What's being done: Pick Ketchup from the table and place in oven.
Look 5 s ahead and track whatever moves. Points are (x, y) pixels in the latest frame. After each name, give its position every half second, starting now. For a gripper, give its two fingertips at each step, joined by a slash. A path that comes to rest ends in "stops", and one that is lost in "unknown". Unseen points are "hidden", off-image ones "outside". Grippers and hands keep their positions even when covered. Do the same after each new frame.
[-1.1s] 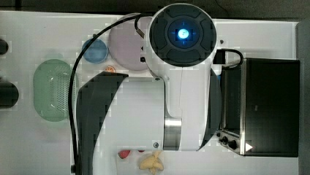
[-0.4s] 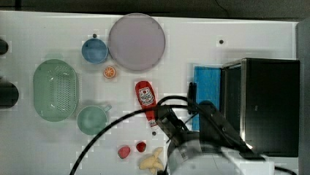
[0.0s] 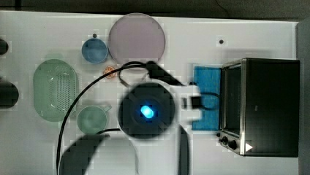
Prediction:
red ketchup bottle: hidden hidden hidden (146, 102) (141, 97) hidden hidden (170, 122) stops
gripper: (169, 114)/(145, 95) (157, 110)/(134, 105) (158, 99)/(136, 100) (161, 109)/(143, 109) (152, 104)/(139, 105) (156, 101)/(141, 102) (164, 100)/(145, 102) (197, 95)/(180, 97) (207, 103)/(193, 104) (233, 104)/(219, 105) (236, 100)/(219, 100)

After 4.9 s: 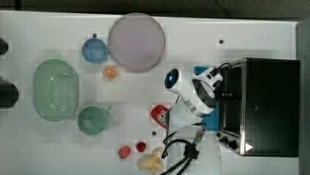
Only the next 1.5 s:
gripper: (235, 100)/(222, 100) (234, 97)/(216, 97) (215, 93)/(196, 85) (188, 80)/(169, 60)

